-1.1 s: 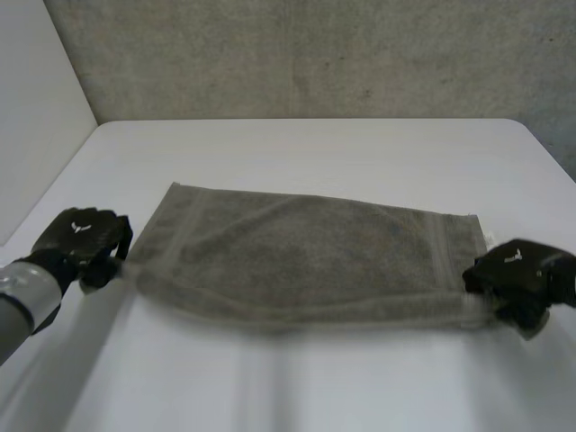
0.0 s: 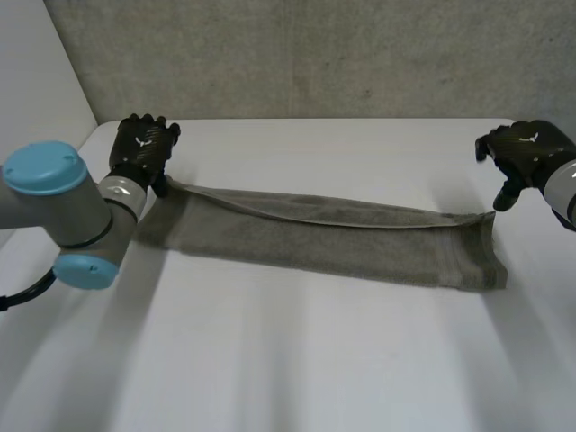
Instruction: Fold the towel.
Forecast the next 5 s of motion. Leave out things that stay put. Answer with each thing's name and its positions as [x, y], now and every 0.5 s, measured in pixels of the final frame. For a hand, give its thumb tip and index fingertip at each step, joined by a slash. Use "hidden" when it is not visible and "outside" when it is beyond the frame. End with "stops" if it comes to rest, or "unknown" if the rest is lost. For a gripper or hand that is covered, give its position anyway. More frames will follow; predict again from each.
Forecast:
gray towel: [324, 237] [323, 236] [322, 235] [332, 235] [378, 236] [352, 238] [327, 240] [306, 243] [303, 245] [301, 249] [299, 254]
left robot hand: [163, 194]/[177, 131] [171, 211]/[189, 148] [178, 228]/[201, 166] [171, 252]/[194, 181] [163, 228]/[175, 149] [178, 229]/[193, 149] [194, 230]/[211, 149] [210, 235]/[229, 155] [228, 261]/[244, 186] [232, 252]/[247, 173] [226, 220]/[241, 131]
right robot hand: [499, 207]/[481, 158] [478, 226]/[458, 170] [458, 245]/[436, 182] [488, 282]/[465, 234] [568, 231]/[548, 201] [456, 227]/[438, 197] [344, 224]/[328, 194] [273, 228]/[257, 199] [363, 265]/[345, 234] [357, 266]/[339, 238] [288, 242]/[270, 222]

